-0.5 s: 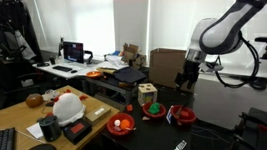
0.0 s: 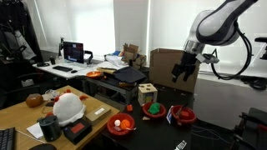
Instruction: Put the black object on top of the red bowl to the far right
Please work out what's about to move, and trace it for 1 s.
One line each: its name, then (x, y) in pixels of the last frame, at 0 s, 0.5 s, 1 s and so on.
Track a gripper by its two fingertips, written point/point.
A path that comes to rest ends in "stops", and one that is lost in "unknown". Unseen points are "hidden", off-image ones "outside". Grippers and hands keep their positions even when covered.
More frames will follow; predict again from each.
gripper: (184, 81)/(174, 82) (180, 66)/(170, 65) (179, 58)/(169, 56)

